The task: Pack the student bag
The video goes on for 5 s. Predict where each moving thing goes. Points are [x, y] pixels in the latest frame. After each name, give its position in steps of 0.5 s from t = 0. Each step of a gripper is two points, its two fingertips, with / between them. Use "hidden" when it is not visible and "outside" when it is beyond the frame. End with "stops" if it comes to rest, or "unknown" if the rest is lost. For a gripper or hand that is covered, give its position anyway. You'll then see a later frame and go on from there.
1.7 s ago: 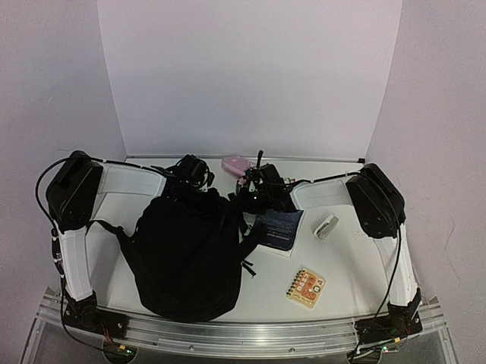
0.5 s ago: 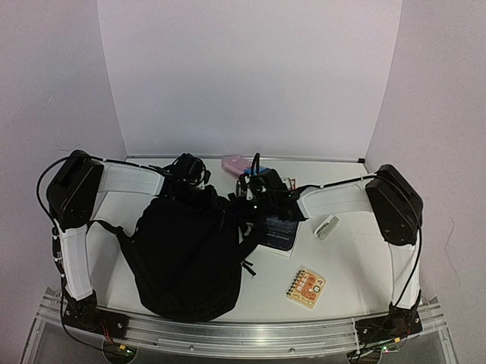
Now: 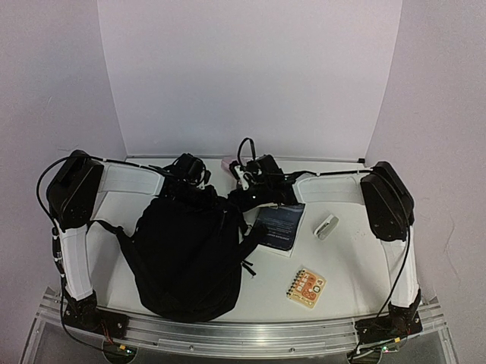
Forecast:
robot's left gripper: [213, 210]/[221, 207] [213, 210]/[221, 207] [212, 209]/[220, 207] [210, 209]/[218, 206] [212, 209]/[219, 206] [212, 210]/[219, 207] [212, 210]/[219, 207] [212, 210]/[219, 206] [214, 210]/[221, 207] [199, 199]/[211, 194] [146, 215]/[171, 205]
robot's right gripper: [228, 203]/[240, 198] [227, 211]/[236, 204] [233, 213]/[233, 213] [233, 212]/[234, 211] [228, 212]/[237, 205] [227, 215]/[234, 209] [226, 215]/[226, 215] [229, 226]/[229, 226] [230, 228]/[233, 227] [226, 197]/[237, 196] [230, 212]/[242, 210]

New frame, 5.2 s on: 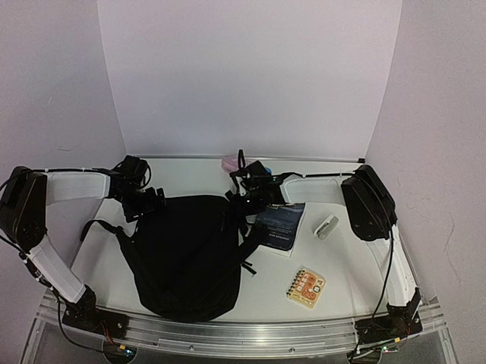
black backpack: [187, 256] [187, 256] [187, 256] [187, 256] [187, 257] [192, 258] [216, 261] [216, 261] [213, 263] [211, 272] [223, 283]
dark blue book: [278, 227] [278, 227] [278, 227] [278, 227] [278, 227] [279, 227] [288, 223] stops
robot's left gripper: [141, 216]/[166, 207] [146, 222]/[165, 216] [149, 221]/[165, 216] [150, 221]/[165, 216] [150, 221]/[166, 216] [158, 230]/[169, 225] [159, 241]/[181, 233] [188, 194]/[211, 197] [206, 205]/[219, 207] [184, 229]/[196, 229] [170, 246]/[188, 244]
robot's right gripper: [232, 211]/[239, 210] [235, 208]/[236, 208] [237, 207]/[239, 206] [234, 208]/[240, 208] [233, 212]/[244, 211] [228, 213]/[240, 217] [252, 218]/[271, 225] [271, 237]/[291, 246] [254, 257]/[267, 261] [258, 249]/[258, 249] [258, 208]/[271, 210]

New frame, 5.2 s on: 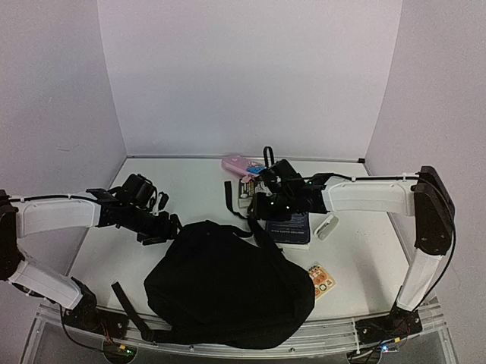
black backpack: [227, 287] [227, 287] [229, 288] [231, 289] [231, 290] [228, 282] [226, 279] [225, 280] [224, 280] [220, 281] [216, 281]
orange spiral notebook: [316, 281] [316, 281] [318, 282] [320, 282] [320, 282] [315, 271] [313, 267] [312, 267] [311, 268] [308, 271] [303, 274]
robot's left gripper: [166, 239]/[185, 235] [178, 232]/[198, 226] [192, 231]/[196, 230] [194, 234]/[195, 233] [193, 233]/[194, 232] [187, 230]/[188, 229] [177, 231]/[178, 230] [164, 224]/[182, 218] [172, 231]/[191, 226] [181, 233]/[193, 229] [186, 233]/[189, 231]
robot's right gripper: [250, 211]/[264, 212] [212, 230]/[225, 232] [212, 235]/[222, 237] [213, 231]/[221, 233] [217, 232]/[218, 232] [235, 231]/[236, 231] [255, 237]/[256, 237] [271, 217]/[299, 223] [295, 250]/[320, 255] [283, 255]/[301, 261] [278, 268]/[287, 271]

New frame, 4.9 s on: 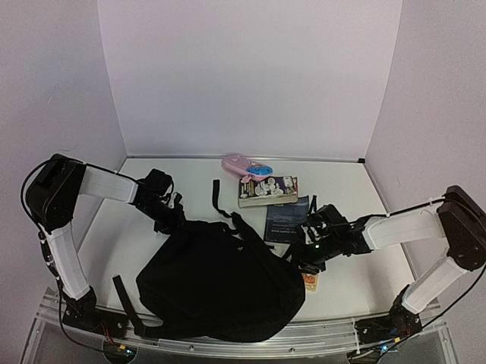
black backpack: [217, 282] [212, 264] [211, 220] [185, 228] [191, 231] [198, 231] [202, 230] stops
robot's left gripper: [185, 233]/[190, 231] [174, 212]/[176, 211] [147, 170]/[158, 166] [115, 220]/[131, 205] [94, 205]/[111, 186] [117, 225]/[133, 205] [135, 237]/[146, 221] [139, 239]/[148, 226] [143, 237]/[148, 229] [146, 233]/[147, 232] [146, 233]/[147, 232]
robot's right gripper: [279, 265]/[291, 269] [266, 230]/[267, 230] [235, 178]/[236, 178] [194, 252]/[195, 251] [206, 268]/[207, 267] [213, 264]/[238, 248] [188, 272]/[206, 266] [184, 281]/[202, 275] [184, 279]/[197, 275] [193, 273]/[193, 273] [209, 278]/[210, 278]

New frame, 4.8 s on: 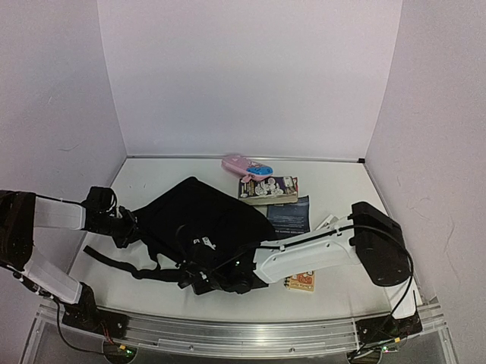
robot's left gripper: [146, 233]/[146, 233] [145, 229]/[145, 228] [132, 226]/[148, 216] [149, 218]/[178, 218] [201, 241]/[225, 258] [212, 255]/[230, 269] [212, 260]/[219, 266] [215, 260]/[215, 261] [203, 255]/[204, 255] [188, 257]/[188, 257] [201, 238]/[228, 247]
robot's right gripper: [200, 274]/[201, 274] [224, 284]/[225, 284] [235, 269]/[236, 269] [235, 264]/[235, 264] [238, 264]/[238, 264] [239, 263]/[240, 263] [240, 261]/[241, 262] [254, 251]/[255, 251] [276, 232]/[276, 233] [286, 223]/[287, 223] [280, 223]/[280, 224]

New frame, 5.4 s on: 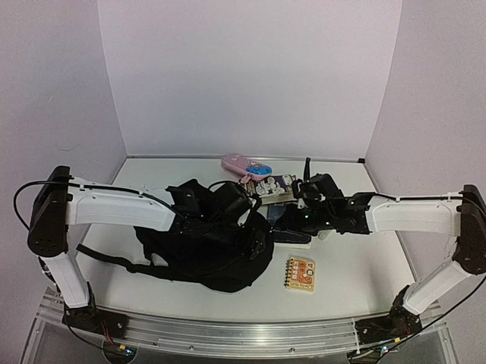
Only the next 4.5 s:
black backpack: [204, 239] [204, 239] [205, 252] [204, 260] [200, 262] [194, 259] stops
thick purple illustrated book: [269, 190] [269, 190] [269, 190] [269, 190] [269, 190] [269, 190] [268, 190] [269, 191] [285, 184] [290, 176]
robot's left gripper: [238, 238]/[263, 248] [249, 248]/[250, 248] [248, 256]/[248, 256] [244, 247]/[245, 247] [199, 214]/[200, 214] [162, 233]/[163, 233] [157, 239]/[158, 238] [154, 241]/[159, 237] [141, 240]/[163, 226] [142, 209]/[169, 199]
robot's right gripper: [279, 223]/[280, 223] [285, 223]/[285, 223] [267, 210]/[268, 210] [239, 209]/[240, 209] [259, 187]/[281, 193] [288, 186]/[307, 202] [281, 188]/[294, 204] [284, 191]/[287, 195] [304, 185]/[306, 189] [311, 169]/[314, 171]

